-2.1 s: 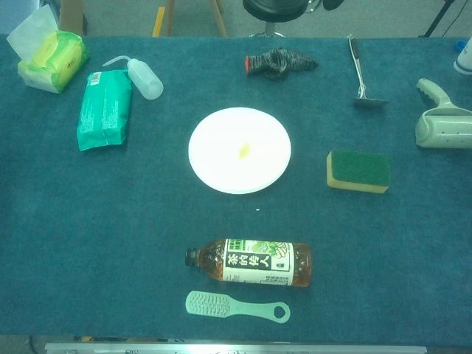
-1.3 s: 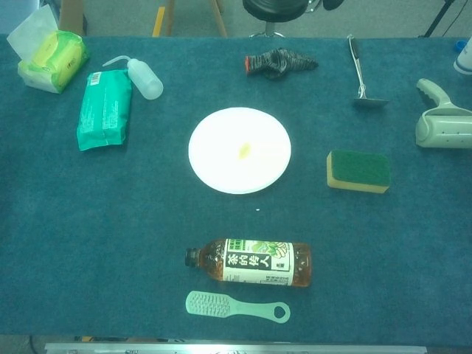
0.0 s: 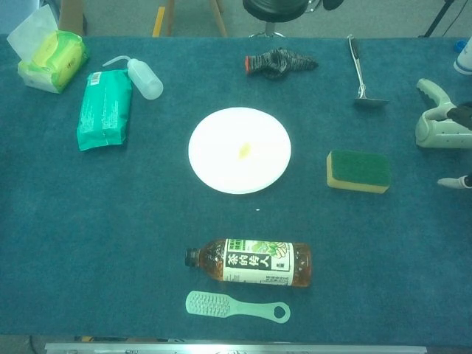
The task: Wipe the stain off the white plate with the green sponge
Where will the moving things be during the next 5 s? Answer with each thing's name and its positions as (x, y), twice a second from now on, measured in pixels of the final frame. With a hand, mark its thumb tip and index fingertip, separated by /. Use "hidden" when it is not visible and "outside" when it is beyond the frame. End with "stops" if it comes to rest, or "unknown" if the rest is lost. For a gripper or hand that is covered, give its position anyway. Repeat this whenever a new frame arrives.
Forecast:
green and yellow sponge: (358, 171) (358, 171) (358, 171) (358, 171) (358, 171) (358, 171) (359, 171) (360, 173) (360, 153) (346, 129) (324, 110)
five-fingered robot hand: (439, 182)/(427, 118) (400, 185)/(382, 123) (383, 193)/(362, 132) (386, 197)/(365, 138) (384, 197)/(363, 139) (381, 197)/(362, 143) (379, 198)/(362, 151) (377, 195)/(365, 155) (377, 176)/(367, 134) (364, 150)/(353, 110) (341, 128)/(328, 92)

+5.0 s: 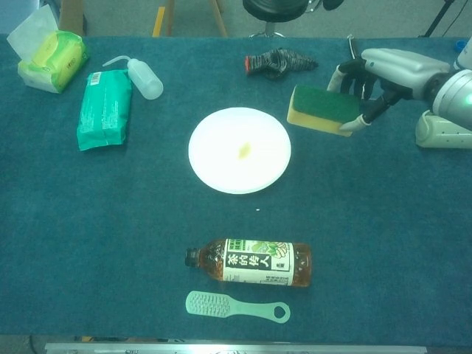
green and yellow sponge: (324, 110) (317, 125) (303, 137) (291, 141) (283, 140) (278, 142) (268, 144) (262, 142) (268, 136) (249, 141) (257, 139)
five-fingered robot hand: (341, 128)/(328, 92) (335, 139)/(321, 109) (322, 150)/(307, 121) (310, 152)/(295, 124) (301, 151)/(285, 123) (295, 152)/(279, 124) (286, 153)/(269, 126) (280, 152)/(263, 125) (285, 146)/(268, 117) (267, 150)/(249, 122) (276, 148)/(257, 121)

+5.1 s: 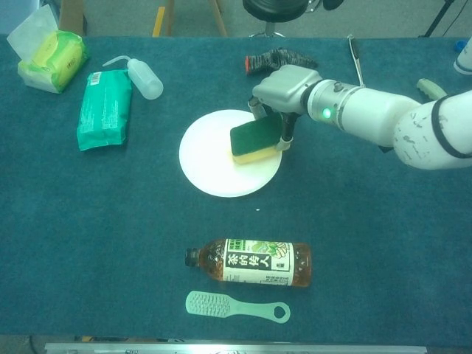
green and yellow sponge: (259, 139) (262, 131) (251, 144) (262, 144) (268, 136) (253, 137) (259, 144) (273, 136) (266, 126) (268, 130) (276, 129)
five-fingered robot hand: (277, 148)/(259, 120) (280, 142)/(262, 113) (269, 153)/(251, 125) (282, 153)/(262, 125) (287, 146)/(267, 117) (273, 146)/(253, 119) (279, 153)/(258, 126) (292, 145)/(271, 117) (286, 136)/(265, 108) (288, 140)/(266, 111) (296, 139)/(275, 110)

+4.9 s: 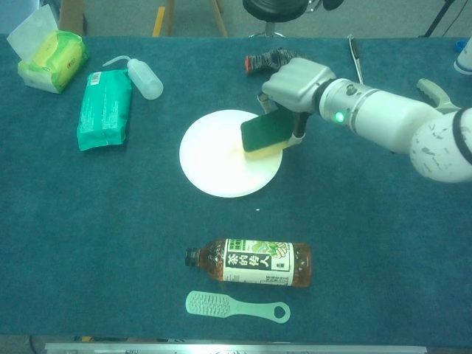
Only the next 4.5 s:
green and yellow sponge: (270, 133) (302, 111) (344, 120) (364, 153) (375, 169) (381, 176) stops
five-fingered robot hand: (289, 142)/(268, 114) (323, 127)/(304, 91) (363, 138)/(347, 99) (385, 170)/(368, 133) (397, 186)/(377, 144) (409, 194)/(376, 133) (443, 146)/(413, 66) outside outside outside

